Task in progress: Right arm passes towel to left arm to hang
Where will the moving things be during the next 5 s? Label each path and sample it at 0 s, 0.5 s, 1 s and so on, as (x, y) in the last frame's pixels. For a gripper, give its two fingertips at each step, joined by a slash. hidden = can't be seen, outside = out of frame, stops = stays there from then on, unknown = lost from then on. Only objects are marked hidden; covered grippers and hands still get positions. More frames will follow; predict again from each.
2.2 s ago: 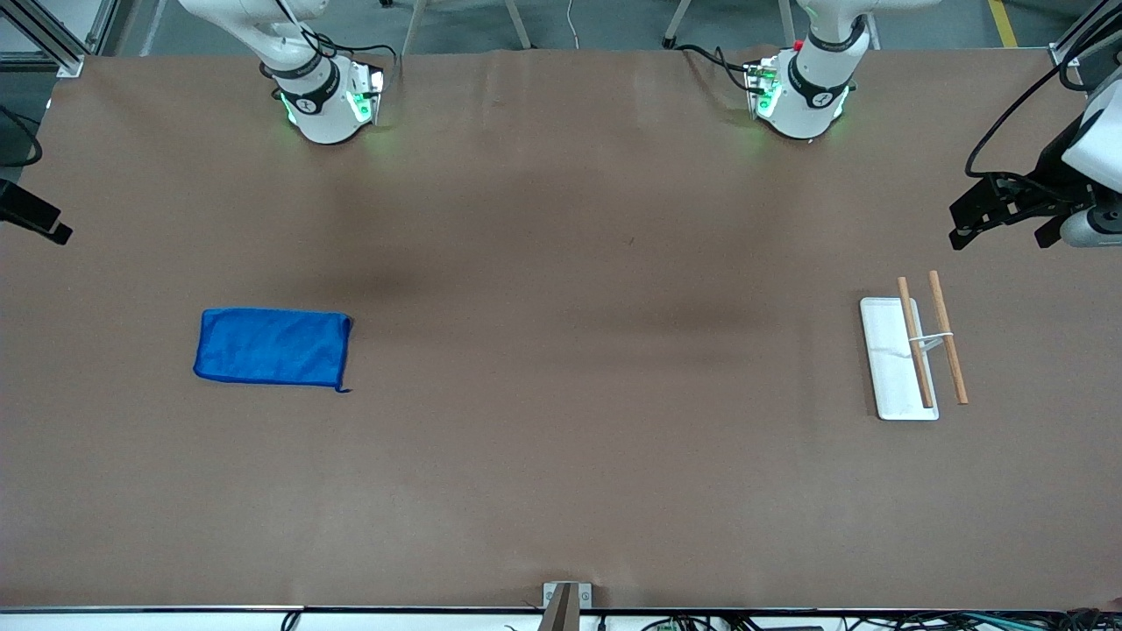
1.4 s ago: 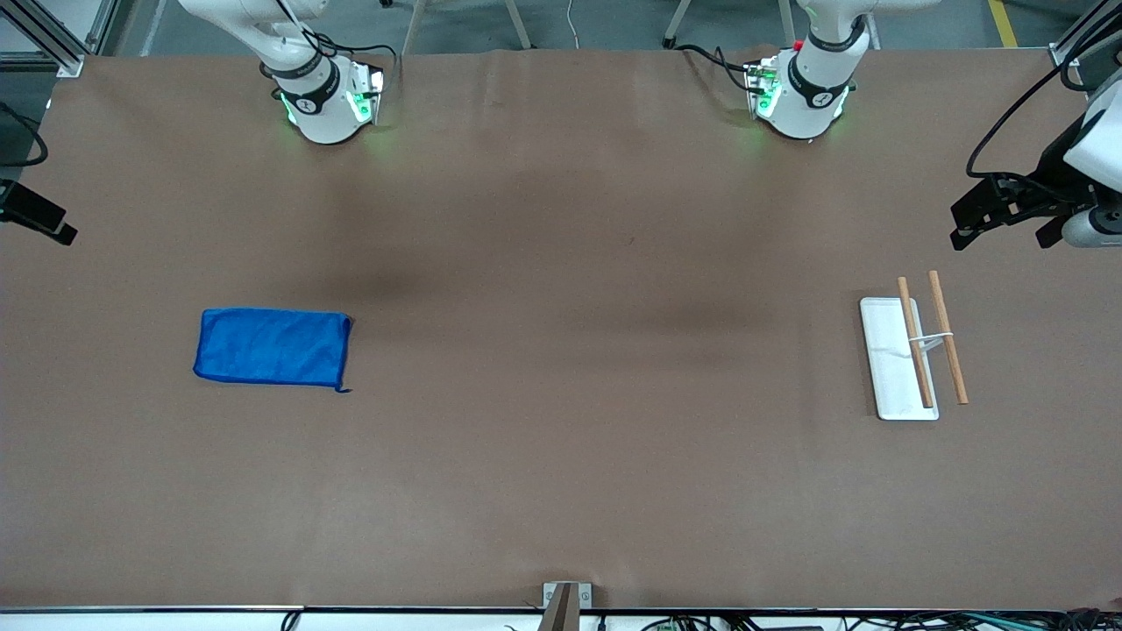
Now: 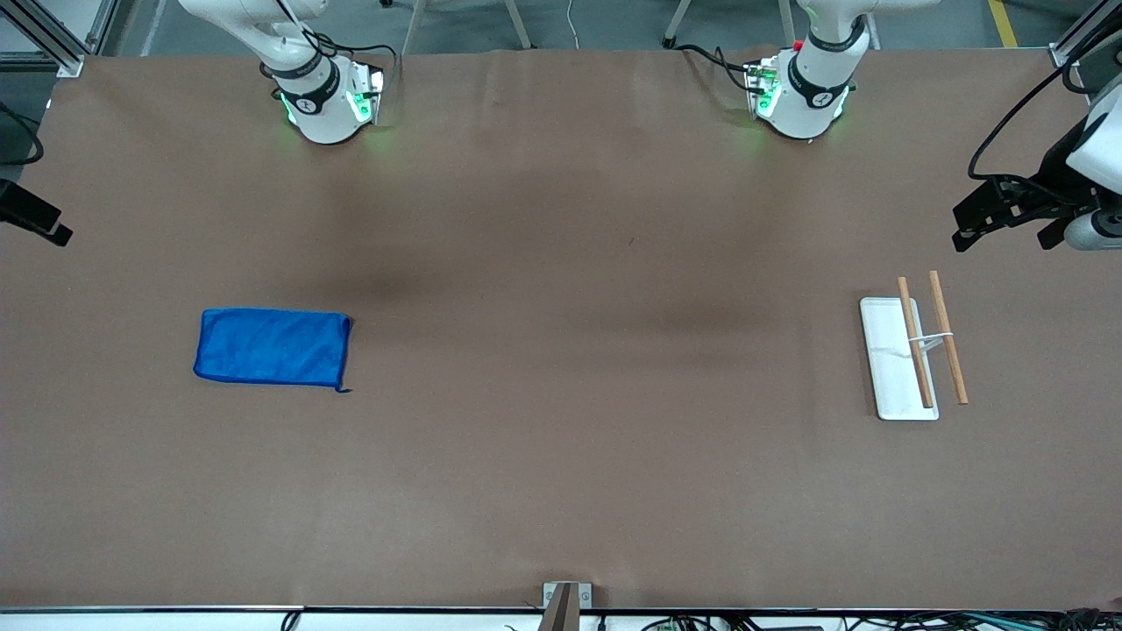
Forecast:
robot's right gripper: outside/(61, 236) outside/(59, 238) outside/(59, 238) outside/(61, 236) (91, 278)/(154, 285) (184, 331)/(234, 332) (216, 346)/(261, 346) (225, 346)/(267, 346) (242, 349)/(250, 349) (233, 344)/(236, 344) (235, 334)/(238, 334)

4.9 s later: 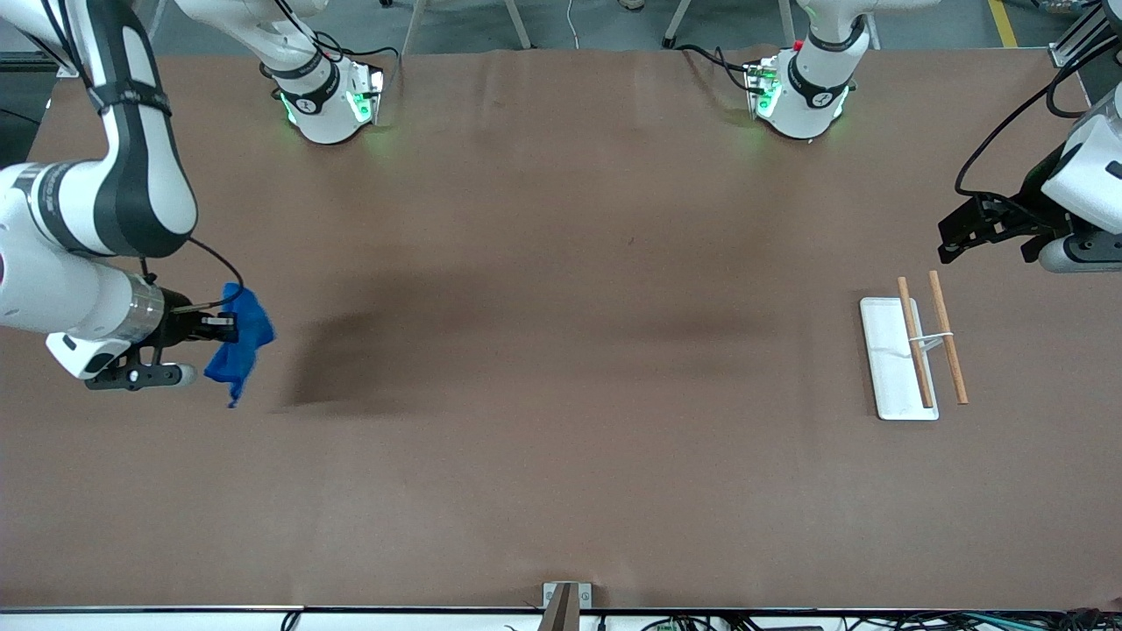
blue towel: (240, 338) (380, 304) (521, 269) (648, 237) (683, 229) (718, 224) (735, 222) (735, 221) (745, 221) (745, 223) (764, 261)
robot's left gripper: (946, 256)/(1021, 255) (946, 257)/(1021, 257) (928, 254)/(1001, 259) (889, 238)/(945, 255) (866, 226)/(910, 250) (800, 202)/(824, 228) (759, 226)/(760, 246) (751, 222)/(733, 243) (753, 237)/(745, 243) (760, 242)/(759, 243) (765, 247)/(764, 248)
robot's right gripper: (225, 335)/(228, 335) (386, 317)/(389, 317) (560, 287)/(562, 287) (642, 233)/(643, 234) (683, 229)/(684, 230) (726, 231)/(727, 233) (742, 224)/(744, 226) (743, 224)/(744, 225) (744, 222)/(746, 223) (739, 224)/(744, 230) (663, 274)/(692, 283)

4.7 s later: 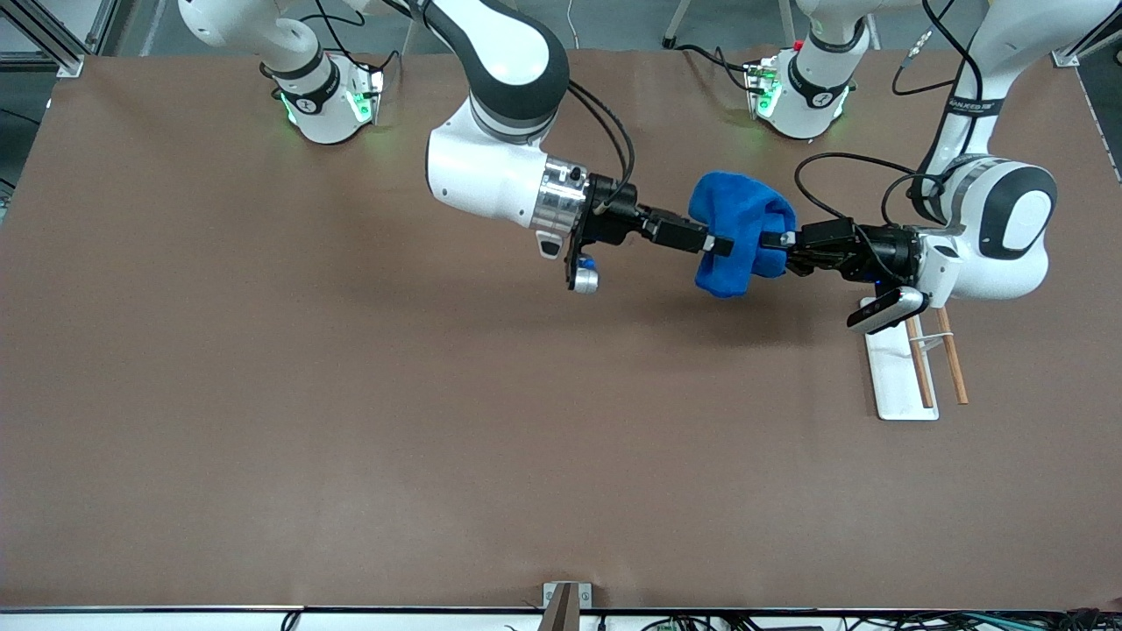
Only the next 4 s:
blue towel: (742, 230) (782, 288) (844, 303) (907, 318) (945, 329) (928, 333) (915, 337) stops
robot's left gripper: (761, 239)/(760, 241) (776, 261)/(775, 263) (862, 295)/(863, 296) (961, 318)/(963, 319) (1002, 317)/(1005, 317) (1024, 326)/(1052, 333) (1024, 341)/(1083, 351) (953, 295)/(1027, 299) (965, 219)/(1047, 224)
robot's right gripper: (718, 237)/(732, 246) (604, 314)/(639, 322) (436, 382)/(483, 389) (245, 389)/(303, 403) (69, 324)/(133, 341) outside/(59, 247) outside/(53, 241) stops

